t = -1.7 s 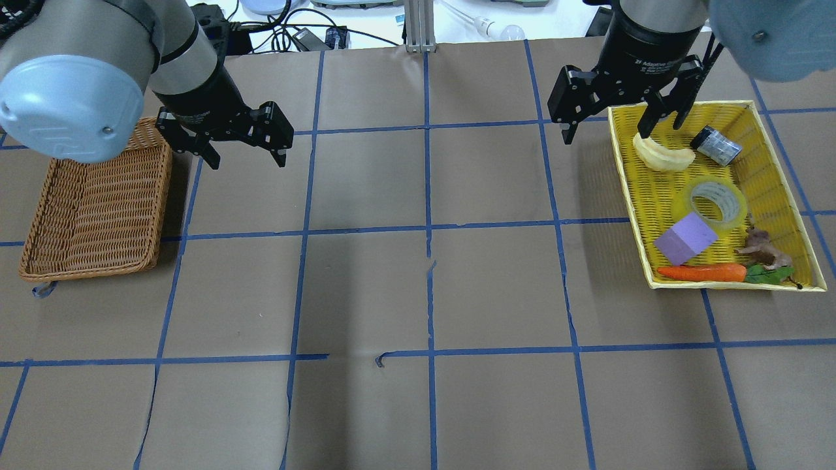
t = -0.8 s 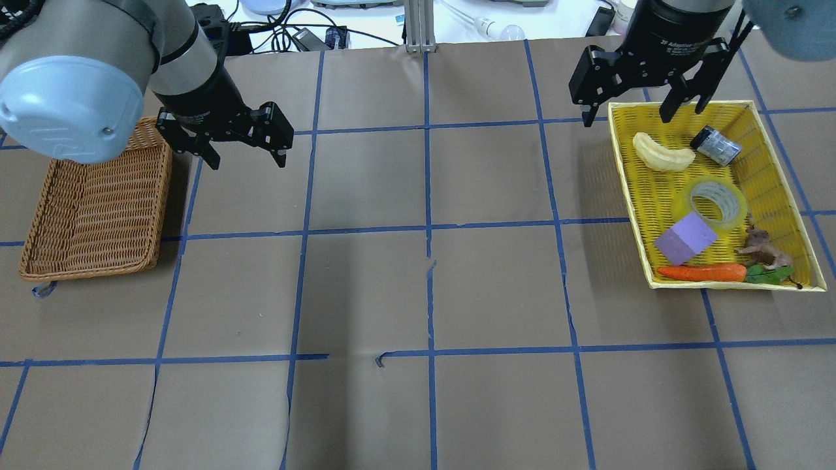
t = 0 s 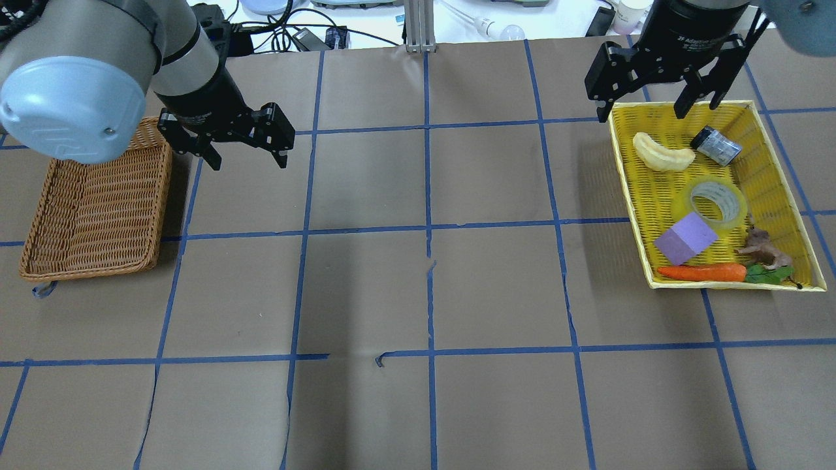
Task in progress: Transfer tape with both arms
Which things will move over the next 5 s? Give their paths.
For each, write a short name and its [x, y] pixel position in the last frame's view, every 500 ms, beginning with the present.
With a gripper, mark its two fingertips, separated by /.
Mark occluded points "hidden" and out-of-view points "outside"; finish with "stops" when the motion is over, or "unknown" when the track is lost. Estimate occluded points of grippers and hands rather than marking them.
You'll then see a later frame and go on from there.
yellow tape roll: [713, 205] [713, 205] [713, 205] [713, 205] [713, 205] [713, 205] [713, 205] [725, 184] [666, 151] [585, 120] [493, 134]
robot's right gripper: [603, 117]/[673, 114] [610, 111]/[679, 104] [636, 113]/[699, 98] [695, 125]/[745, 104] [720, 166]/[761, 146] [722, 197]/[755, 182] [724, 208]/[743, 200] [741, 184]/[750, 180] [709, 127]/[719, 123] [594, 115]/[605, 112] [488, 133]/[499, 132]

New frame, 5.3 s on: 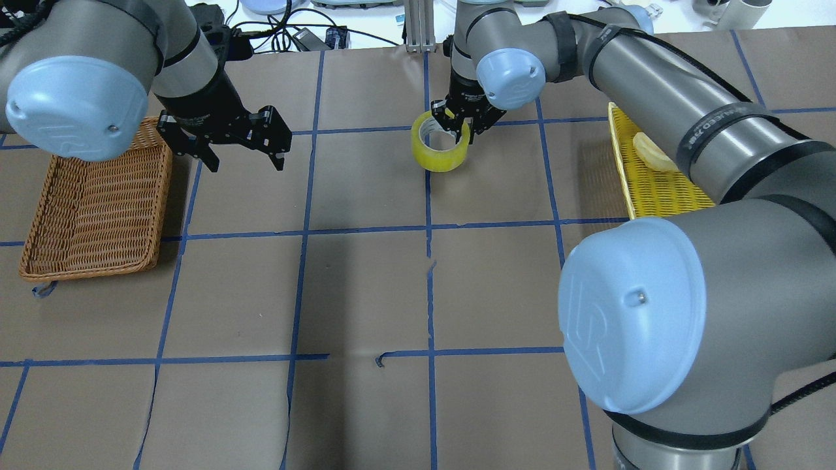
yellow tape roll: [440, 142] [431, 151] [423, 159] [423, 159] [423, 159] [423, 159] [423, 159] [423, 159] [423, 159] [419, 166] [408, 165]
robot's left gripper: [217, 168]/[278, 165] [216, 168]/[276, 165] [216, 162]/[277, 158] [236, 131]/[294, 125] [277, 113]/[333, 110] [343, 118]/[391, 114] [365, 120]/[409, 115] [368, 142]/[410, 139] [370, 162]/[409, 158] [379, 163]/[399, 162] [361, 156]/[371, 155]
robot's right gripper: [460, 140]/[470, 140] [440, 157]/[451, 157] [423, 139]/[463, 139] [445, 124]/[497, 122] [520, 125]/[584, 120] [551, 134]/[619, 125] [587, 110]/[657, 105] stops

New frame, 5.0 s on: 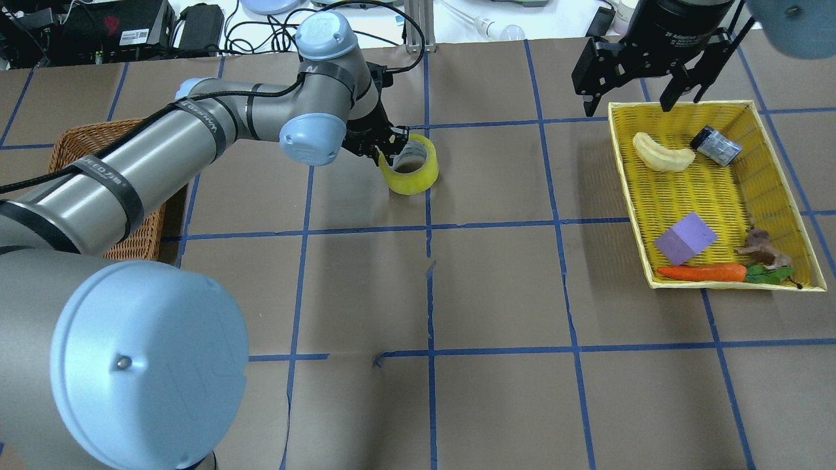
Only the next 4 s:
yellow tape roll: [408, 164] [283, 147] [136, 168] [111, 202] [99, 212] stops
robot's left gripper: [359, 156]/[369, 155] [227, 140]/[237, 139] [78, 175]/[89, 175] [61, 209]/[71, 210] [49, 197]/[71, 201] [86, 158]/[138, 160] [181, 143]/[237, 138] [218, 127]/[279, 118] [215, 128]/[278, 119]

